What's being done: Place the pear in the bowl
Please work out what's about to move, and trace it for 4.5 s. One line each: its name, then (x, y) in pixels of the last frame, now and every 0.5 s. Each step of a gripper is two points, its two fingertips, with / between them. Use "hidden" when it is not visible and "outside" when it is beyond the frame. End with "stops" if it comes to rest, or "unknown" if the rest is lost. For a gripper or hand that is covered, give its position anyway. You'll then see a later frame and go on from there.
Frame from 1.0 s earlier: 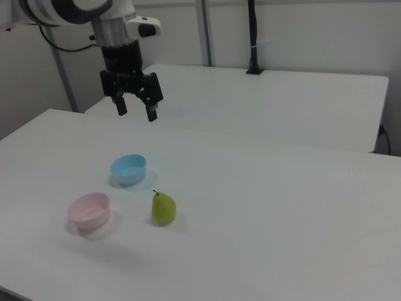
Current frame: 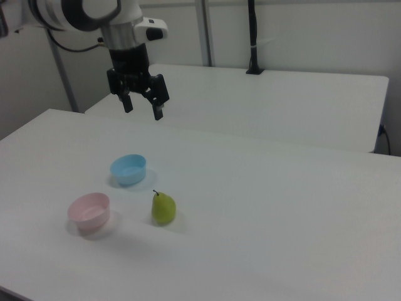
green pear: (164, 209) (164, 209) (164, 209) (164, 209) (154, 205) (133, 195) (111, 186) (94, 189) (88, 201) (89, 207)
gripper: (160, 118)/(132, 112) (154, 147)/(128, 143) (163, 170)/(135, 168) (174, 195)/(146, 195) (175, 206)/(150, 206) (172, 200)/(152, 201) (140, 179)/(119, 180) (101, 188)/(80, 191) (101, 197)/(76, 200) (104, 182)/(75, 185)

